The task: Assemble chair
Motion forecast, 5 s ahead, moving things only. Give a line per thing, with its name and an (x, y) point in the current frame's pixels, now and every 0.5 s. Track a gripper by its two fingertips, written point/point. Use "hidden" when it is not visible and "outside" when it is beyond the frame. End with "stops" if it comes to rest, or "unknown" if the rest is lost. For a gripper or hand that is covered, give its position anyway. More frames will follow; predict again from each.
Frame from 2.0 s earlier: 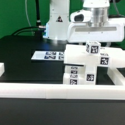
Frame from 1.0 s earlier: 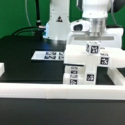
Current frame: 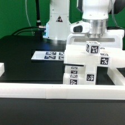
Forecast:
white cube nut with markers: hidden hidden hidden hidden (94, 36) (92, 34) (90, 33) (93, 33) (93, 35) (93, 38) (92, 39)
gripper: (84, 63)/(101, 63) (87, 64)/(99, 64) (89, 64)/(96, 64) (88, 55)/(95, 55) (90, 38)/(97, 37) (87, 35)/(95, 34) (86, 35)/(94, 34) (89, 35)/(97, 35) (89, 39)/(97, 38) (88, 42)/(96, 41) (86, 43)/(94, 42)

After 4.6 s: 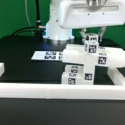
gripper: (87, 42)/(96, 41) (86, 43)/(94, 42) (86, 43)/(94, 42) (86, 43)/(95, 43) (86, 43)/(95, 43) (87, 43)/(94, 44) (84, 42)/(104, 42) (82, 44)/(103, 43) (83, 45)/(101, 43) (86, 43)/(97, 42) (89, 43)/(94, 42)

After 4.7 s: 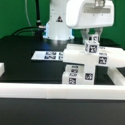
white cube nut with markers: (92, 40) (92, 40) (92, 40) (93, 40) (95, 40) (95, 40) (96, 40) (96, 40) (96, 40) (96, 40) (98, 40)
gripper: (88, 43)/(95, 42) (88, 43)/(94, 42) (89, 43)/(97, 43) (89, 43)/(98, 43) (90, 42)/(100, 42) (86, 42)/(107, 42) (86, 43)/(105, 41) (88, 43)/(102, 41) (92, 42)/(99, 42) (92, 42)/(101, 42) (95, 42)/(103, 42)

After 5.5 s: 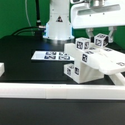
white cube nut with markers: (101, 41) (102, 41) (102, 41) (102, 41) (103, 41) (104, 41) (104, 41) (108, 41) (109, 41) stops
white chair assembly: (93, 61) (93, 61) (93, 61) (93, 61) (93, 60) (94, 60) (95, 60) (98, 59) stops
gripper: (94, 42)/(108, 42) (90, 43)/(112, 42) (92, 43)/(111, 42) (95, 42)/(107, 41) (97, 42)/(105, 42) (99, 42)/(108, 42) (100, 42)/(109, 42) (106, 42)/(112, 42) (100, 43)/(119, 42) (98, 41)/(120, 40) (101, 41)/(119, 40)

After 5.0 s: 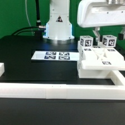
white cube nut with markers: (109, 41) (110, 41) (111, 41) (112, 40) (109, 42) (107, 43) (109, 43) (97, 40) (93, 39) stops
white chair assembly: (99, 59) (99, 59) (100, 58) (100, 56) (99, 59) (98, 62) (97, 61) (91, 58) (88, 57) stops
gripper: (101, 41)/(119, 40) (106, 41)/(114, 40) (107, 40)/(116, 40) (108, 39)/(116, 40) (108, 39)/(116, 40) (102, 39)/(121, 40) (99, 38)/(120, 38) (85, 39)/(103, 38) (83, 39)/(101, 38) (91, 30)/(111, 28) (89, 31)/(109, 29)

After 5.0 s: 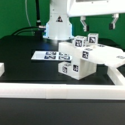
white cube nut with markers: (93, 39) (93, 39) (93, 39) (93, 39) (93, 39) (94, 39) (95, 40) stops
gripper: (89, 31)/(109, 29) (90, 32)/(106, 31) (92, 37)/(100, 35) (91, 37)/(95, 36) (90, 37)/(95, 36) (89, 37)/(97, 37) (91, 38)/(100, 38) (92, 38)/(101, 38) (86, 38)/(106, 37) (88, 39)/(104, 38) (89, 39)/(98, 38)

